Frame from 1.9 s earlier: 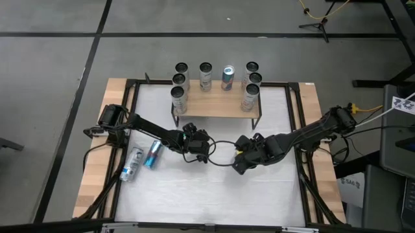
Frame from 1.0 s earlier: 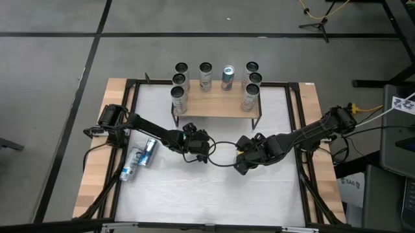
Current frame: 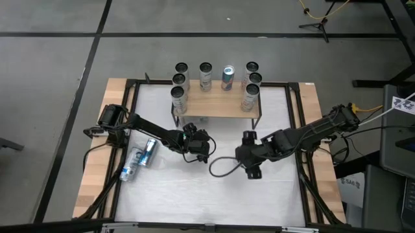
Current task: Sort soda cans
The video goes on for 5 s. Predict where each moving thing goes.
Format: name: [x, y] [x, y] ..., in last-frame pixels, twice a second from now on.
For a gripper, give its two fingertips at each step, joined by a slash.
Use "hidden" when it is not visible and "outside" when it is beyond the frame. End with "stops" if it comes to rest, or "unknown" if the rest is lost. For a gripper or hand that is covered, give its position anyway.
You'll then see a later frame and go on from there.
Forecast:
blue and silver slim can: hidden [244, 159] [244, 159] hidden hidden hidden hidden hidden hidden [234, 155] [232, 131]
tall silver can with black lid: [193, 117] [194, 122] [196, 129] [198, 136] [200, 141] stops
robot's left gripper: [201, 133]/[207, 145] [201, 133]/[207, 146] [202, 137]/[209, 149] [204, 143]/[210, 156] [204, 146]/[209, 160] stops
robot's right gripper: [241, 165]/[240, 149] [246, 168]/[239, 153] [247, 164]/[239, 150] [248, 164]/[240, 150] [246, 162]/[239, 148] [247, 163]/[239, 150] [245, 161]/[240, 150] [244, 161]/[240, 150] [240, 161]/[237, 150] [237, 156]/[234, 144] [233, 130]/[232, 118]

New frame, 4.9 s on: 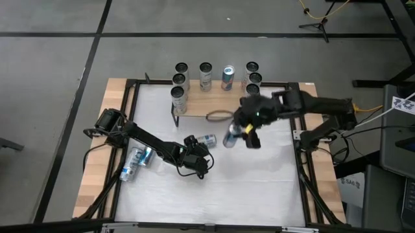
blue and silver slim can: [231, 136] [233, 111] [230, 104] [228, 98] [230, 93] stops
robot's right gripper: [233, 136]/[232, 123] [233, 111]/[234, 99] [230, 105]/[231, 93] [227, 99]/[229, 87] [230, 93]/[233, 82] [230, 93]/[233, 83] [231, 92]/[233, 81] [231, 90]/[234, 79] [229, 93]/[232, 82] stops

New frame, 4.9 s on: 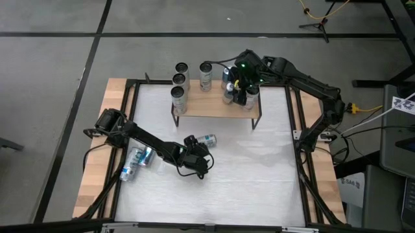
tall silver can with black lid: [200, 142] [200, 142] [200, 142] [200, 142] [200, 142] [200, 143] [201, 145] [202, 148] [203, 152] [204, 157] [204, 160]
robot's left gripper: [204, 146]/[209, 160] [204, 146]/[209, 160] [204, 146]/[209, 160] [204, 146]/[209, 160] [204, 146]/[209, 160] [207, 150]/[212, 164] [215, 157]/[218, 171] [209, 147]/[215, 162] [203, 147]/[209, 161] [198, 151]/[202, 165] [196, 154]/[199, 168]
robot's right gripper: [229, 93]/[231, 82] [229, 92]/[232, 82] [229, 92]/[232, 82] [229, 94]/[232, 80] [229, 94]/[232, 79] [229, 95]/[232, 79] [235, 91]/[238, 76] [241, 115]/[239, 97] [245, 143]/[239, 124] [243, 156]/[235, 138] [235, 165]/[229, 148]

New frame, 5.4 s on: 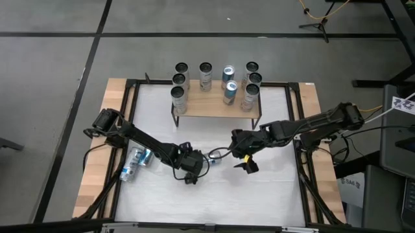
tall silver can with black lid: [204, 160] [205, 160] [205, 161] [205, 161] [201, 162] [196, 154] [200, 149] [209, 148] [212, 148] [215, 149] [217, 149]
robot's left gripper: [195, 158]/[197, 172] [194, 159]/[197, 173] [194, 159]/[198, 172] [195, 160]/[197, 170] [191, 158]/[192, 168] [185, 146]/[185, 157] [189, 139]/[187, 149] [201, 138]/[198, 147] [208, 139]/[204, 148] stops
robot's right gripper: [234, 166]/[228, 150] [234, 167]/[228, 151] [233, 167]/[227, 151] [233, 167]/[227, 151] [233, 167]/[227, 151] [229, 167]/[223, 150] [218, 161]/[217, 144] [214, 149]/[217, 136] [218, 155]/[220, 145] [220, 158]/[221, 148] [220, 157]/[221, 149]

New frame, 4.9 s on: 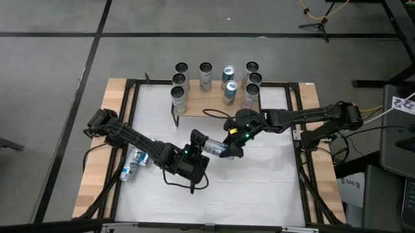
robot's left gripper: [208, 137]/[205, 145] [208, 136]/[205, 146] [208, 136]/[206, 147] [207, 136]/[206, 148] [206, 136]/[205, 148] [205, 135]/[205, 150] [192, 135]/[194, 149] [174, 139]/[181, 153] [160, 130]/[169, 140] [172, 147]/[180, 157] [189, 155]/[194, 169]

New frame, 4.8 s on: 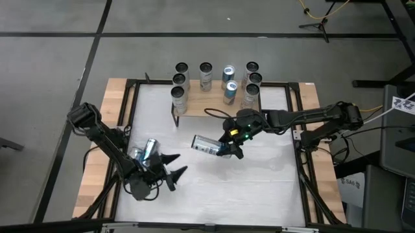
tall silver can with black lid: [211, 147] [207, 146] [206, 146] [204, 142] stops
robot's left gripper: [181, 155]/[187, 166] [193, 150]/[198, 167] [194, 143]/[198, 161] [198, 134]/[201, 152] [200, 128]/[202, 146] [200, 129]/[202, 147] [201, 129]/[202, 147] [201, 129]/[202, 147] [200, 129]/[202, 147] [199, 128]/[200, 144] [199, 130]/[200, 142]
robot's right gripper: [217, 153]/[216, 145] [214, 153]/[211, 145] [214, 153]/[209, 144] [213, 152]/[208, 142] [211, 148]/[207, 138] stops

